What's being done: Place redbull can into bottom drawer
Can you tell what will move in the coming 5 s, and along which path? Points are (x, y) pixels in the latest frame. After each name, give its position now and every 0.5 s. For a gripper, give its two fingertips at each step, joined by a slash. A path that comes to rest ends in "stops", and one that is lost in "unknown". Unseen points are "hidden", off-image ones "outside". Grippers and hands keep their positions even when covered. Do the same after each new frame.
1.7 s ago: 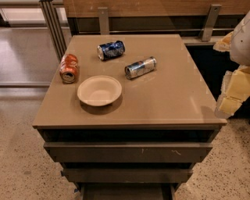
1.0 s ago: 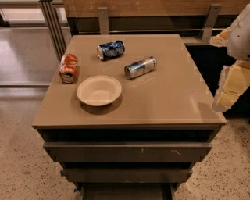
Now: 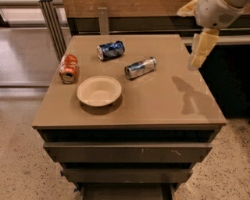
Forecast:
robot gripper with yellow fingers: (192, 68)/(178, 13) (171, 66)/(154, 19) (159, 67)/(143, 24) (152, 69)/(137, 29) (150, 73)/(135, 34) (148, 77)/(135, 38) (146, 79)/(133, 43) (144, 79)/(133, 47) (140, 76)/(133, 53) (136, 74)/(133, 58) (135, 73)/(134, 60)

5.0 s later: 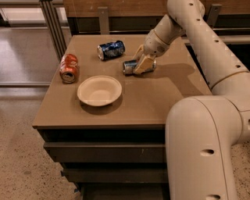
silver and blue Red Bull can: (139, 66) (139, 66) (142, 60) (147, 54) (150, 54) (150, 56) (149, 54) (148, 59) (151, 71) (158, 94) (158, 115)
robot gripper with yellow fingers: (135, 73)/(134, 60) (134, 72)/(133, 59) (137, 66)/(135, 54) (141, 61)/(139, 47) (143, 62)/(140, 46) (143, 64)/(141, 48) (141, 62)/(140, 46) (141, 67)/(139, 50) (143, 79)/(142, 61) (146, 98)/(151, 82) (146, 117)/(153, 103)

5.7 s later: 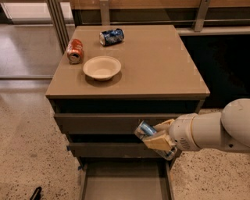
silver and blue Red Bull can: (156, 141) (158, 149) (160, 159) (161, 167) (161, 173) (159, 176) (157, 180) (153, 181) (150, 183) (149, 184) (148, 185)
robot gripper with yellow fingers: (144, 142)/(152, 129) (146, 149)/(155, 137) (150, 158)/(159, 147) (152, 167)/(160, 157) (152, 172)/(160, 163) (151, 175)/(159, 168) (150, 179)/(158, 172) (146, 180)/(154, 174) (143, 181)/(151, 175) (142, 182)/(150, 177) (141, 183)/(150, 177)

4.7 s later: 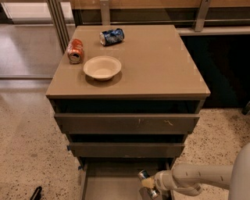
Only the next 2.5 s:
robot gripper with yellow fingers: (141, 182)/(150, 177) (142, 182)/(150, 177) (144, 181)/(151, 177) (144, 182)/(152, 178) (145, 182)/(154, 177) (146, 183)/(155, 175)

